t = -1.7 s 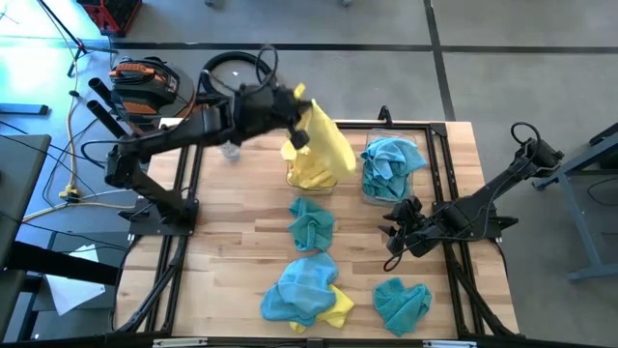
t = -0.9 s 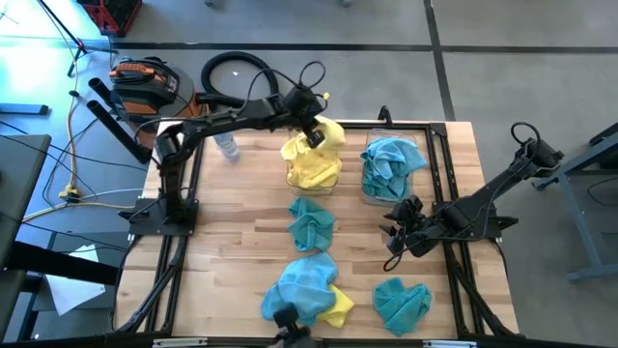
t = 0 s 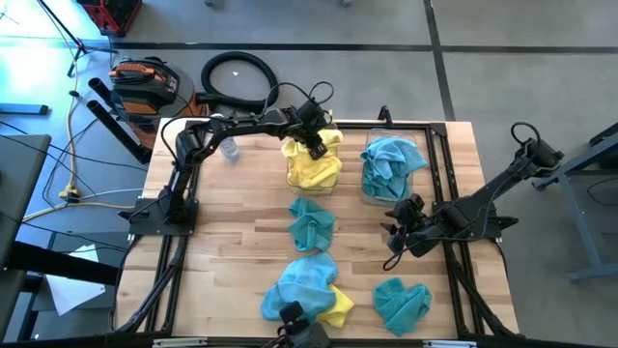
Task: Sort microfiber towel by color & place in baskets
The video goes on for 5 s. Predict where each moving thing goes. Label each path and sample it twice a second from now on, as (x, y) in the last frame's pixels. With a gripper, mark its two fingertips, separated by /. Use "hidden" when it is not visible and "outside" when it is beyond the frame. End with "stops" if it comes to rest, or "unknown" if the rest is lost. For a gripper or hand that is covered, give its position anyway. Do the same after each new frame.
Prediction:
teal microfiber towel: (401, 305) (401, 305) (401, 305) (401, 305) (401, 305) (401, 305) (401, 305) (401, 305) (401, 305) (401, 305) (394, 257)
robot's left gripper: (316, 137)/(319, 142) (313, 127)/(316, 132) (322, 134)/(326, 139) (316, 140)/(320, 145) (316, 141)/(319, 146) (322, 145)/(324, 152) (311, 208)/(312, 215) (290, 191)/(292, 198) (278, 195)/(280, 201) stops
robot's right gripper: (380, 224)/(385, 215) (380, 224)/(385, 215) (380, 224)/(385, 215) (380, 224)/(385, 215) (380, 224)/(385, 215) (380, 224)/(385, 215) (379, 221)/(385, 213) (385, 252)/(391, 246) (401, 296)/(411, 290) (401, 304)/(410, 298) (397, 265)/(398, 264)

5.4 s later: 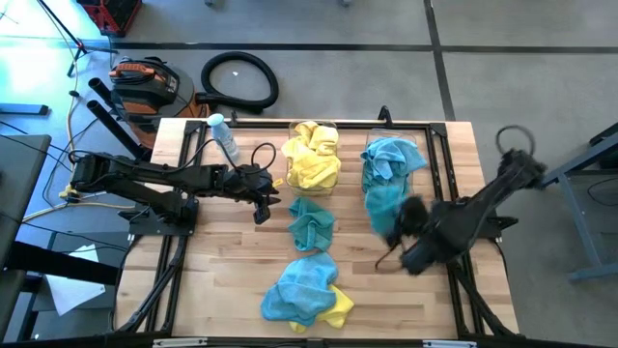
teal microfiber towel: (387, 209) (383, 178) stops
teal microfiber towel: (312, 224) (312, 224) (312, 224) (312, 224) (312, 224) (312, 224) (312, 224) (313, 225) (315, 226) (330, 224) (342, 216)
robot's left gripper: (279, 194)/(281, 200) (279, 194)/(281, 200) (278, 195)/(280, 201) (278, 195)/(280, 201) (278, 195)/(280, 201) (278, 193)/(280, 199) (291, 206)/(292, 212) (310, 220)/(311, 227) (311, 226)/(311, 228) (329, 214)/(329, 214) (341, 210)/(341, 210)
robot's right gripper: (397, 215)/(398, 215) (403, 176)/(404, 176) (391, 185)/(392, 185) (381, 194)/(387, 193) (385, 184)/(396, 180) (390, 197)/(400, 191) (379, 240)/(386, 232) (378, 236)/(385, 229) (373, 227)/(381, 219) (349, 221)/(353, 209) (333, 219)/(335, 201)

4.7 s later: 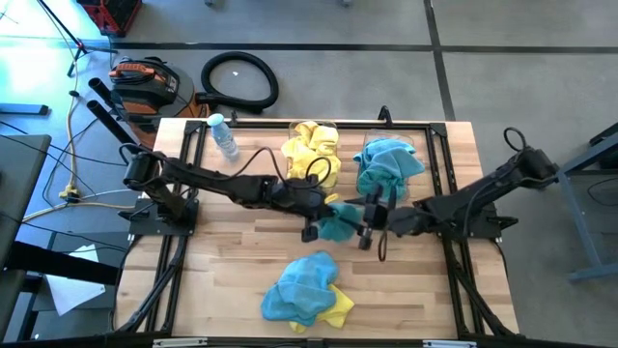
teal microfiber towel: (338, 221) (345, 212) (354, 194) (373, 169) (382, 162) (383, 167) (387, 169) stops
robot's left gripper: (335, 213)/(335, 213) (343, 208)/(343, 208) (331, 195)/(331, 201) (295, 188)/(296, 194) (275, 185)/(276, 190) stops
robot's right gripper: (340, 218)/(344, 203) (329, 217)/(331, 200) (336, 201)/(337, 199) (370, 146)/(370, 146) (379, 143)/(379, 143) (372, 161)/(373, 160) (369, 161)/(377, 156) (377, 152)/(387, 146) (390, 153)/(401, 149) (383, 177)/(391, 173) (388, 158)/(397, 154)

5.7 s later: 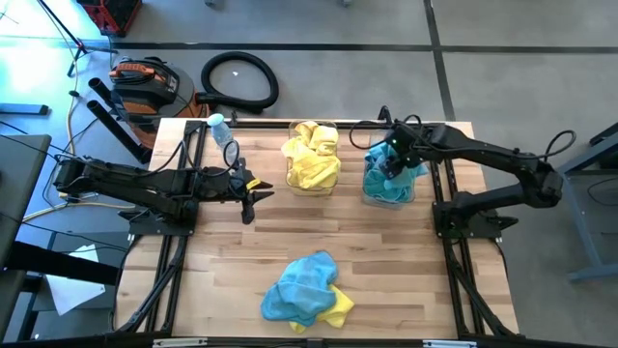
light blue microfiber towel: (301, 290) (301, 290) (301, 290) (301, 290) (301, 290) (301, 290) (301, 290) (301, 290) (301, 289) (302, 278) (310, 244)
robot's left gripper: (273, 187)/(274, 192) (273, 187)/(274, 192) (273, 187)/(274, 192) (273, 187)/(274, 192) (273, 187)/(275, 192) (273, 185)/(275, 189) (290, 220)/(291, 226) (301, 266)/(301, 272) (300, 281)/(300, 285) (301, 264)/(301, 264) (315, 229)/(315, 229)
robot's right gripper: (389, 165)/(403, 157) (391, 159)/(405, 151) (394, 163)/(409, 157) (387, 180)/(400, 175) (385, 180)/(396, 175) (392, 165)/(403, 161) (395, 181)/(405, 176) (389, 205)/(399, 198) (375, 236)/(383, 226) (356, 245)/(362, 233) (325, 231)/(328, 216)

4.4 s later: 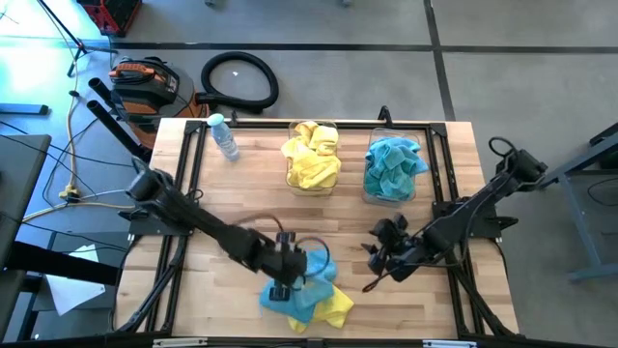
light blue microfiber towel: (300, 286) (310, 245) (312, 243) (312, 242) (309, 241) (322, 241) (351, 204) (387, 162) (401, 150) (397, 155) (396, 158)
robot's left gripper: (299, 272)/(299, 272) (311, 232)/(311, 232) (322, 215)/(322, 215) (312, 222)/(312, 222) (297, 231)/(297, 231) (275, 218)/(275, 218) (257, 203)/(257, 203) stops
robot's right gripper: (363, 245)/(370, 233) (329, 236)/(332, 221) (316, 223)/(319, 208) (323, 235)/(326, 221) (313, 246)/(315, 232) (321, 244)/(321, 243) (354, 205)/(354, 205) (405, 149)/(405, 149) (427, 142)/(427, 142) (409, 153)/(409, 153) (396, 150)/(396, 150)

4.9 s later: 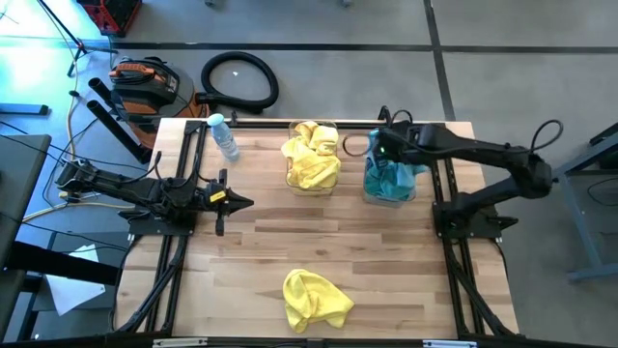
robot's left gripper: (254, 203)/(254, 203) (254, 204)/(254, 204) (254, 204)/(254, 204) (253, 204)/(253, 204) (253, 204)/(253, 204) (253, 204)/(253, 204) (254, 202)/(254, 202) (271, 214)/(271, 214) (301, 270)/(301, 270) (318, 289)/(314, 301) (317, 284)/(313, 298)
robot's right gripper: (398, 149)/(398, 149) (389, 166)/(389, 166) (384, 172)/(388, 171) (397, 159)/(404, 156) (376, 146)/(383, 144) (378, 162)/(384, 159) (383, 152)/(389, 150) (390, 157)/(396, 155) (389, 169)/(395, 166) (393, 180)/(400, 177) (393, 186)/(399, 182)

